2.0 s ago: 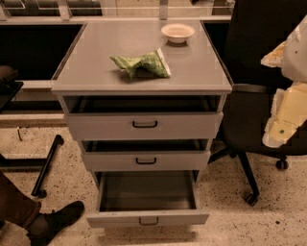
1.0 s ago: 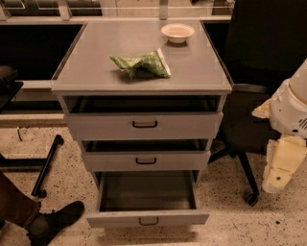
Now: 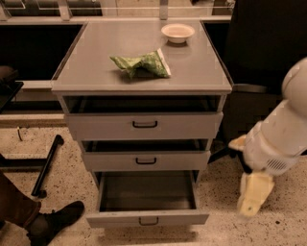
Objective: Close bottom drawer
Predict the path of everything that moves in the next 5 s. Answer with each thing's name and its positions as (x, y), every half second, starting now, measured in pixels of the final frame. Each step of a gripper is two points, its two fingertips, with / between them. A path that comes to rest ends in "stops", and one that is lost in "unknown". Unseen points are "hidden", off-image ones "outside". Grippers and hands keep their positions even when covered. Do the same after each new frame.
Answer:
white gripper with yellow fingers: (229, 146)/(243, 217) (219, 169)/(234, 231) (209, 193)/(225, 244) (204, 226)/(218, 244) (197, 234)/(209, 244) (190, 236)/(200, 244) (178, 234)/(188, 244) (174, 234)/(181, 244) (170, 241)/(176, 244) (163, 234)/(167, 244) (159, 226)/(163, 244)

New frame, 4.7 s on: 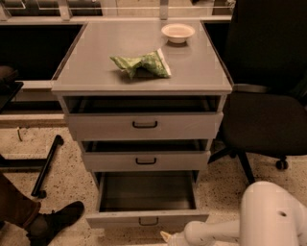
gray drawer with black handle: (148, 199) (148, 195) (148, 192) (148, 190) (147, 187) (147, 185) (147, 183) (147, 181) (147, 181) stops
white gripper with yellow fingers: (161, 232)/(165, 244) (158, 222)/(162, 244) (155, 213)/(159, 244) (155, 210)/(158, 244) (155, 207)/(157, 244) (153, 198)/(155, 239) (149, 179)/(151, 219) (149, 174)/(150, 214) (151, 179)/(153, 219) (158, 185)/(159, 225) (157, 190)/(157, 228)

